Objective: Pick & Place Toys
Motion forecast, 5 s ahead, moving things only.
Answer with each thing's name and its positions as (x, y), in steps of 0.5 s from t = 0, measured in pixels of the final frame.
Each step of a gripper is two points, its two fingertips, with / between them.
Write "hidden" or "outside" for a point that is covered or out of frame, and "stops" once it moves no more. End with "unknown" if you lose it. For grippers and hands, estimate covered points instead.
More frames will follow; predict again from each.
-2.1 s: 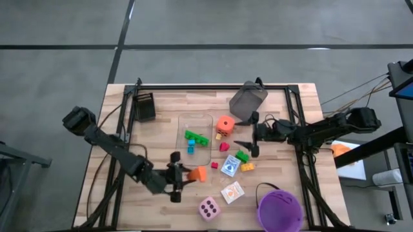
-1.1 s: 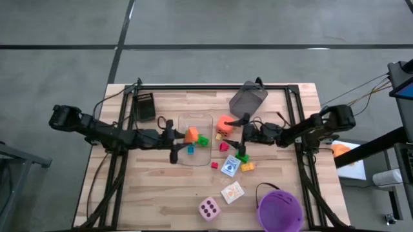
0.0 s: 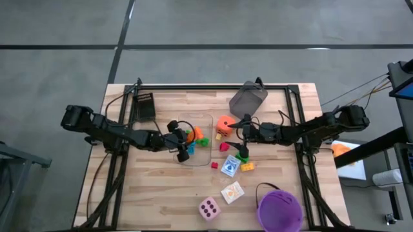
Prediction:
orange toy block: (194, 135) (200, 148) stops
pink-red toy block: (224, 147) (224, 147) (224, 147) (224, 147) (224, 147) (224, 147) (215, 147) (206, 147) (204, 146) (201, 156) (201, 159)
robot's left gripper: (191, 135)/(193, 141) (191, 131)/(196, 146) (195, 136)/(198, 152) (194, 135)/(196, 151) (185, 131)/(188, 148) stops
robot's right gripper: (225, 142)/(227, 127) (226, 143)/(228, 128) (223, 149)/(225, 135) (224, 152)/(225, 138) (222, 151)/(223, 142) (222, 150)/(222, 146) (211, 151)/(211, 146) (200, 149)/(200, 145) (201, 154)/(201, 140) (204, 155)/(204, 139) (222, 156)/(224, 141)

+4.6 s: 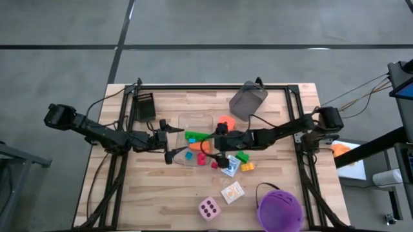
short green toy block: (242, 157) (242, 157) (242, 157) (242, 157) (242, 157) hidden (217, 146) (204, 145) (202, 146) (199, 148) (196, 151)
robot's right gripper: (206, 155)/(206, 139) (226, 156)/(228, 141) (239, 163)/(242, 148) (242, 161)/(245, 148) (242, 155)/(243, 152) (238, 148)/(238, 148) (210, 146)/(210, 146) (203, 145)/(203, 145) (203, 145)/(203, 143) (206, 151)/(207, 139) (207, 154)/(207, 141)

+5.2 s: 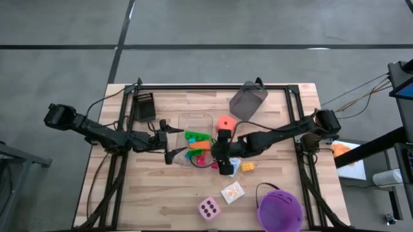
yellow toy block: (247, 167) (247, 167) (247, 167) (247, 167) (247, 167) hidden hidden hidden (204, 146) (199, 141) (197, 140)
robot's right gripper: (214, 160)/(214, 147) (240, 171)/(240, 158) (246, 172)/(245, 159) (247, 171)/(246, 159) (248, 170)/(247, 163) (251, 165)/(251, 160) (246, 156)/(246, 151) (216, 158)/(215, 153) (202, 149)/(201, 143) (198, 152)/(198, 137) (199, 155)/(198, 138)

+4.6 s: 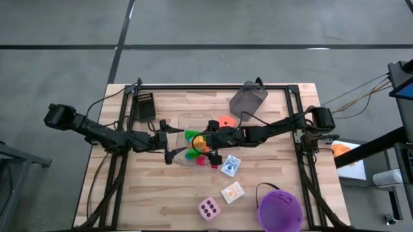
small red toy block: (214, 165) (214, 165) (214, 165) (214, 165) (214, 165) (214, 165) hidden hidden hidden (214, 152) (205, 147)
robot's right gripper: (198, 152)/(198, 136) (199, 158)/(199, 140) (210, 173)/(210, 155) (215, 172)/(216, 155) (214, 172)/(215, 156) (214, 171)/(215, 158) (215, 166)/(215, 163) (221, 161)/(221, 158) (222, 156)/(222, 154) (218, 155)/(217, 151) (203, 148)/(204, 145)

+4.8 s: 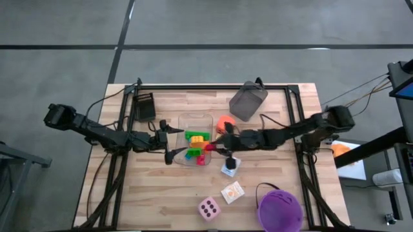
small red toy block: (209, 148) (199, 146) (189, 144) (185, 146) stops
small pale yellow toy block: (219, 137) hidden hidden hidden hidden hidden hidden hidden (219, 140) (211, 141) (203, 142)
robot's right gripper: (210, 148)/(210, 145) (199, 153)/(199, 144) (201, 152)/(203, 138) (218, 148)/(221, 136) (218, 146)/(221, 134) (217, 142)/(220, 131) (217, 141)/(218, 136) (219, 145)/(219, 140) (217, 144)/(218, 139) (204, 147)/(204, 142) (200, 153)/(200, 142)

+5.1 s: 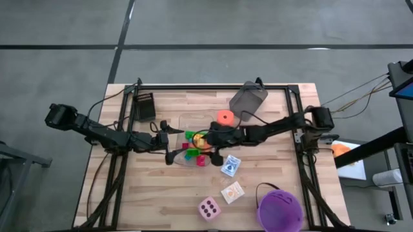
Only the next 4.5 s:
small pale yellow toy block: (201, 142) (205, 150) (207, 153) stops
robot's right gripper: (200, 153)/(200, 140) (204, 157)/(204, 143) (209, 162)/(208, 147) (228, 168)/(226, 153) (236, 168)/(231, 154) (238, 169)/(234, 155) (237, 171)/(229, 158) (233, 168)/(225, 156) stops

